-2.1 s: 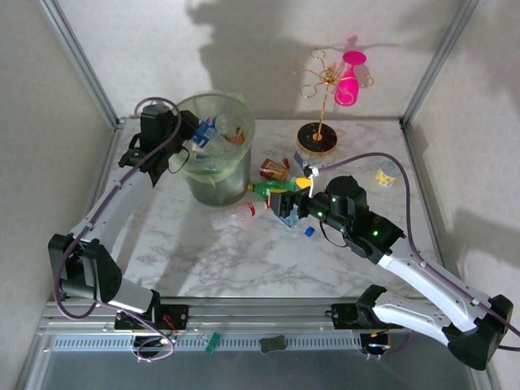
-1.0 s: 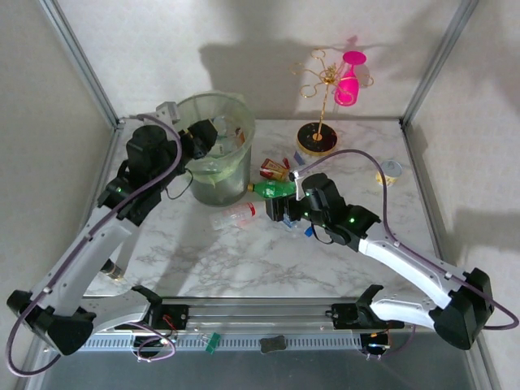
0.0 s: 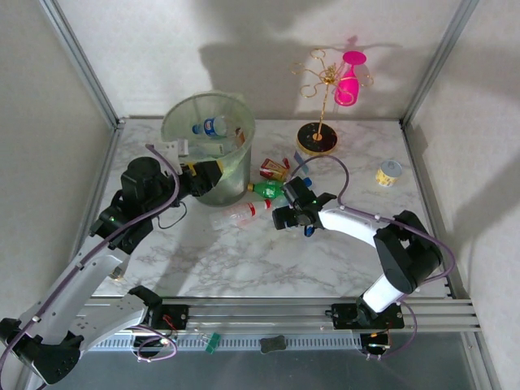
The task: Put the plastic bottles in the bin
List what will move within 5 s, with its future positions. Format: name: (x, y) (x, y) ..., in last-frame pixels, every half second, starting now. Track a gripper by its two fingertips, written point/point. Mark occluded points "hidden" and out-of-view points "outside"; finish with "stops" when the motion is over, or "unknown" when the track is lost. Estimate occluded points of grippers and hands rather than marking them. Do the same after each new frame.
water bottle with light blue label: (291, 218) (289, 216) (286, 211) (281, 193) (279, 182) (284, 172) (257, 152) (230, 132) (203, 112) (205, 131) (205, 136)
robot's left gripper: (207, 163)/(221, 162) (212, 164)/(225, 164) (212, 164)/(225, 164) (217, 163)/(234, 162) (248, 166)/(270, 167) (272, 164)/(284, 166) (278, 152)/(287, 155) (237, 122)/(247, 119) (189, 107)/(196, 98) (190, 128)/(196, 117) (189, 135)/(200, 115)
robot's right gripper: (280, 219)/(305, 213) (285, 222)/(301, 218) (285, 221)/(300, 216) (276, 202)/(291, 196) (272, 201)/(286, 194) (269, 187)/(284, 179) (264, 179)/(289, 169) (267, 178)/(296, 166) stops

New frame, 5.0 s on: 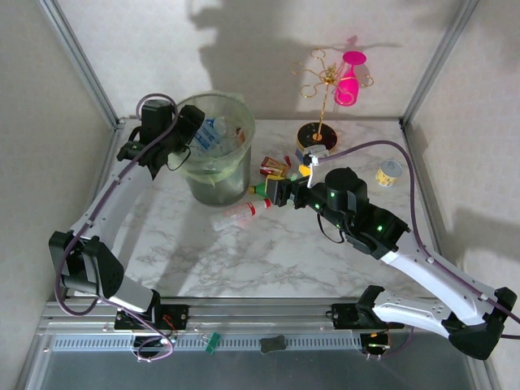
clear bottle with red and blue label: (298, 161) (298, 161) (298, 161) (298, 161) (298, 161) (298, 161) (298, 161) (299, 161) (293, 160) (283, 158) (272, 155)
bottle with red and gold label: (276, 169) (276, 169) (276, 169) (276, 169) (276, 169) (276, 169) (276, 169) (274, 177) (273, 182) stops
green bottle with yellow cap: (274, 188) (274, 188) (274, 188) (274, 188) (274, 188) (274, 188) (274, 188) (273, 195) (272, 200) stops
robot's left gripper: (189, 135)/(200, 116) (178, 122)/(189, 104) (199, 142)/(216, 136) (202, 171)/(217, 169) (214, 178)/(228, 179) (221, 188)/(233, 191) (222, 188)/(234, 192) (223, 189)/(234, 193) (223, 189)/(235, 193) (223, 190)/(235, 193) (222, 175)/(237, 176)
robot's right gripper: (269, 178)/(298, 168) (270, 180)/(299, 171) (289, 176)/(312, 176) (292, 177)/(312, 182) (295, 174)/(319, 175) (286, 154)/(310, 155) (289, 156)/(307, 156) (291, 165)/(310, 165) (298, 169)/(312, 169) (299, 169)/(313, 169) (277, 167)/(292, 164)

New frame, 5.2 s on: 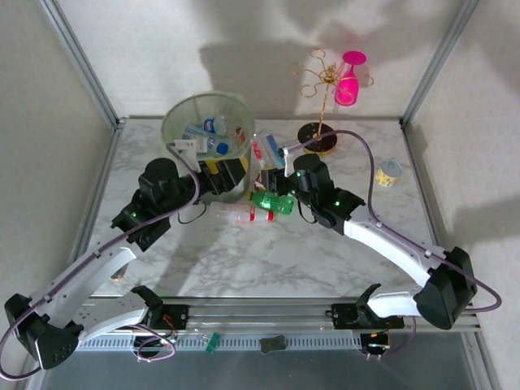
clear bottle with red and blue label: (267, 154) (263, 157) (263, 157) (235, 134) (200, 110) (197, 123) (186, 132) stops
robot's left gripper: (229, 160)/(246, 160) (249, 156)/(267, 154) (258, 155)/(268, 154) (244, 133)/(254, 131) (192, 109)/(200, 100) (188, 122)/(195, 110) (177, 129)/(186, 112) (169, 128)/(181, 107) (161, 120)/(171, 105) (176, 127)/(185, 118) (177, 123)/(187, 114)
robot's right gripper: (265, 170)/(280, 166) (256, 174)/(271, 167) (257, 178)/(272, 171) (254, 181)/(281, 169) (267, 183)/(295, 172) (270, 184)/(299, 173) (271, 185)/(300, 174) stops

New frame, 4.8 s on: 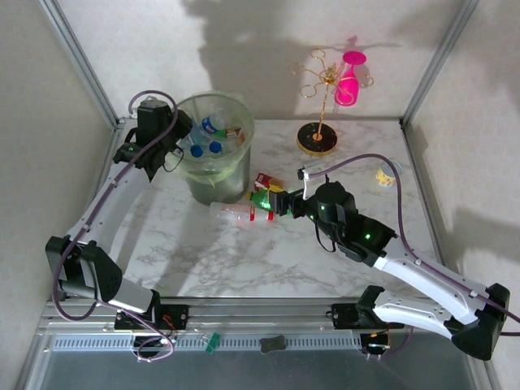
clear bottle with red cap: (240, 213) (240, 213) (240, 213) (240, 213) (240, 213) (240, 215) (235, 222) (235, 225) (239, 214) (249, 199) (252, 182)
robot's left gripper: (176, 127)/(185, 118) (179, 120)/(194, 113) (169, 159)/(184, 157) (174, 173)/(190, 172) (176, 174)/(192, 174) (176, 175)/(193, 174) (177, 175)/(193, 174) (177, 174)/(194, 174) (181, 171)/(199, 168) (196, 166)/(214, 165) (232, 175)/(249, 178)
robot's right gripper: (273, 188)/(303, 177) (268, 189)/(297, 178) (274, 188)/(299, 185) (246, 204)/(268, 198) (235, 206)/(256, 199) (233, 215)/(253, 208) (231, 230)/(248, 221) (233, 232)/(244, 226) (239, 223)/(251, 217) (249, 214)/(261, 206) (253, 195)/(267, 187)

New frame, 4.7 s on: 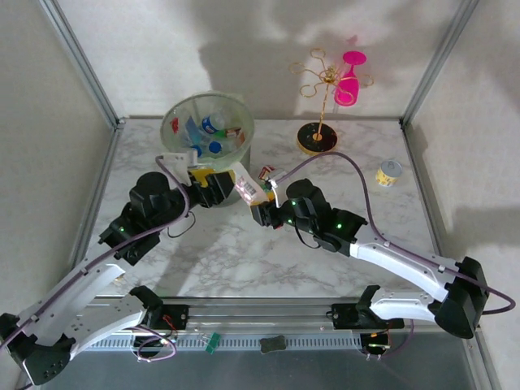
clear bottle with red cap: (253, 193) (251, 175) (252, 171) (244, 158) (206, 116) (210, 121) (213, 126) stops
robot's left gripper: (214, 170)/(233, 172) (237, 172)/(252, 175) (246, 169)/(256, 171) (246, 156)/(253, 158) (198, 111)/(206, 106) (202, 113)/(209, 107) (197, 125)/(211, 112) (176, 108)/(191, 96) (224, 111)/(235, 105) (213, 118)/(224, 111) (205, 113)/(217, 104)
robot's right gripper: (253, 206)/(266, 197) (253, 194)/(267, 186) (252, 194)/(265, 185) (248, 195)/(270, 181) (261, 189)/(287, 177) (265, 190)/(291, 178) (266, 189)/(293, 178) (266, 189)/(293, 177) (277, 183)/(306, 178) (281, 181)/(309, 179) (281, 169)/(306, 169)

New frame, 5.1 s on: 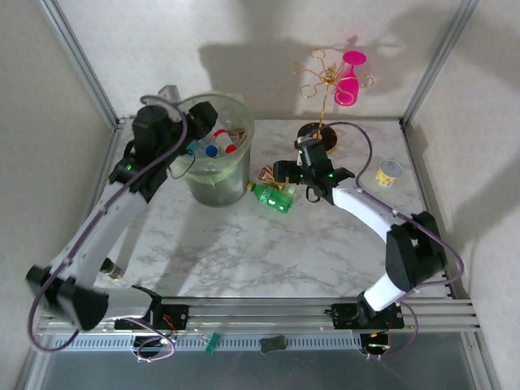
bottle with red and gold label: (275, 178) (275, 178) (275, 179) (273, 180) (279, 171) (285, 161) (282, 160) (276, 162) (276, 163) (256, 145) (219, 120)
green bottle with yellow cap: (271, 197) (271, 197) (271, 197) (271, 203) stops
robot's left gripper: (200, 114)/(213, 106) (206, 162)/(220, 163) (207, 176)/(221, 179) (211, 180)/(225, 184) (213, 180)/(226, 185) (212, 175)/(226, 179) (235, 161)/(258, 158) (254, 156)/(278, 153) (264, 157)/(277, 156) (254, 144)/(266, 143) (201, 110)/(212, 103)
robot's right gripper: (279, 169)/(304, 169) (268, 170)/(293, 169) (263, 176)/(287, 173) (262, 186)/(284, 183) (273, 185)/(287, 184) (281, 173)/(295, 172) (271, 167)/(285, 162) (263, 177)/(276, 170) (264, 178)/(278, 172) (263, 178)/(288, 168) (271, 176)/(298, 168)

